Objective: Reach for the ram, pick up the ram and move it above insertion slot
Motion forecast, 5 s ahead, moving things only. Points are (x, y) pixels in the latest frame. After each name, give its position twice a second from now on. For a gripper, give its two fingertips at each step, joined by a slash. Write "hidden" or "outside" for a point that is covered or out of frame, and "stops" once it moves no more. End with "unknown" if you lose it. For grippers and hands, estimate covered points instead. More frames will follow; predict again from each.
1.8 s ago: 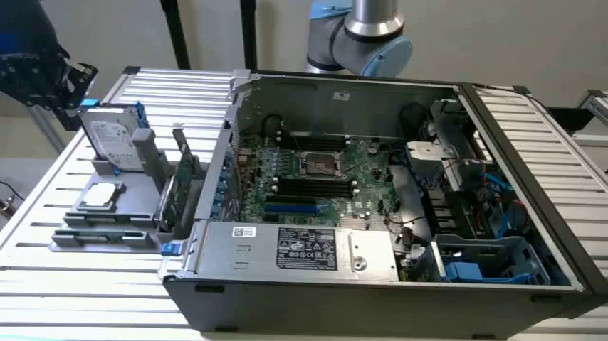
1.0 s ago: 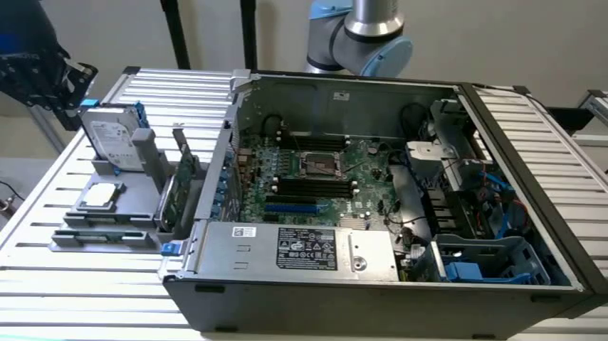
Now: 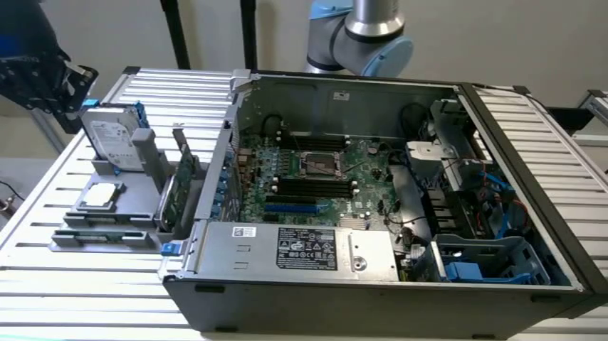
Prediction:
gripper: (76, 130)/(76, 130) (76, 137)/(76, 137) (76, 145)/(76, 145) (77, 153)/(76, 153) (78, 161)/(78, 161) (79, 170)/(78, 170) (79, 176)/(78, 176) stops

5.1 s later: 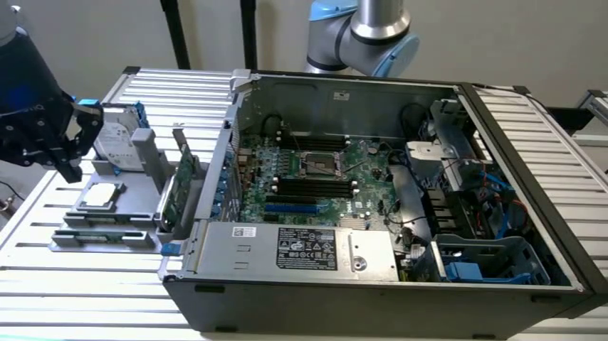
gripper: (78, 179)/(77, 179) (78, 179)/(77, 180) (78, 180)/(77, 181) (78, 182)/(77, 182) (78, 183)/(78, 183) (78, 184)/(78, 184) (79, 186)/(78, 186) (79, 187)/(78, 187) stops

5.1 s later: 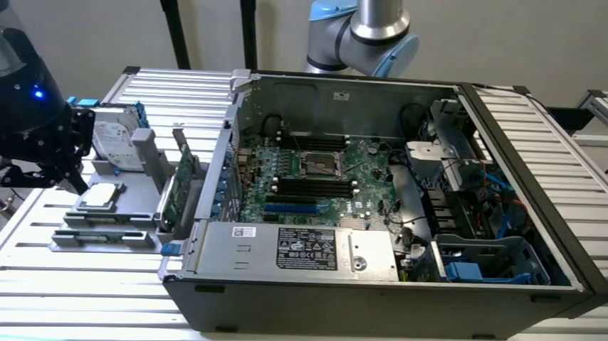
gripper: (80, 192)/(80, 192) (80, 193)/(80, 193) (80, 193)/(80, 193) (81, 191)/(80, 192) (83, 187)/(78, 196) (87, 187)/(76, 203) (88, 191)/(77, 207) (90, 195)/(80, 211) (92, 199)/(82, 215) (94, 202)/(84, 218) (95, 205)/(85, 221)

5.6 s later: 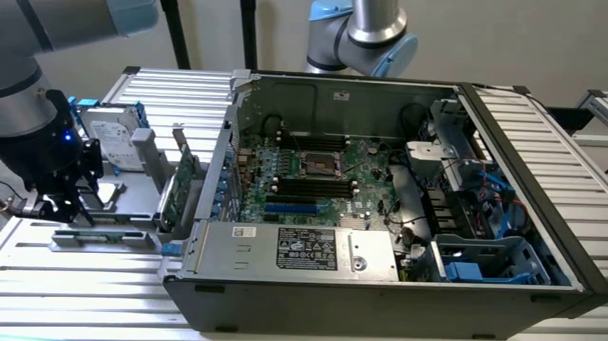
gripper: (97, 209)/(87, 225) (99, 213)/(90, 228) (101, 216)/(92, 231) (102, 218)/(94, 233) (103, 219)/(95, 235) (105, 221)/(96, 237) (106, 223)/(97, 239) (107, 226)/(99, 241) (109, 228)/(100, 243) stops

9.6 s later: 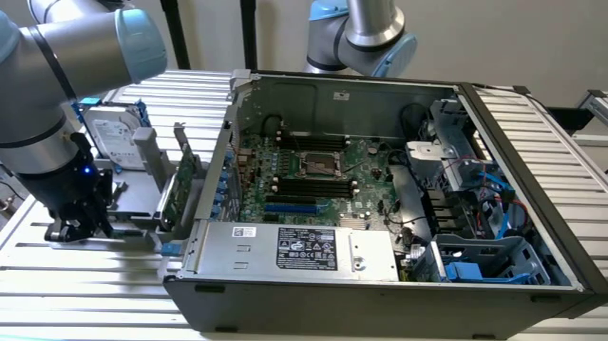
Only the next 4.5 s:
green RAM stick: (99, 233) (98, 231) (96, 229) (95, 227) (93, 224) (91, 219) (90, 213) (92, 206) (96, 197) (102, 188)
gripper: (106, 235)/(105, 238) (105, 234)/(104, 236) (103, 232)/(102, 234) (101, 229)/(100, 231) (98, 225)/(97, 227) (95, 221)/(94, 223) (93, 216)/(92, 218) (93, 208)/(92, 210) (100, 200)/(99, 202) (107, 190)/(106, 192)

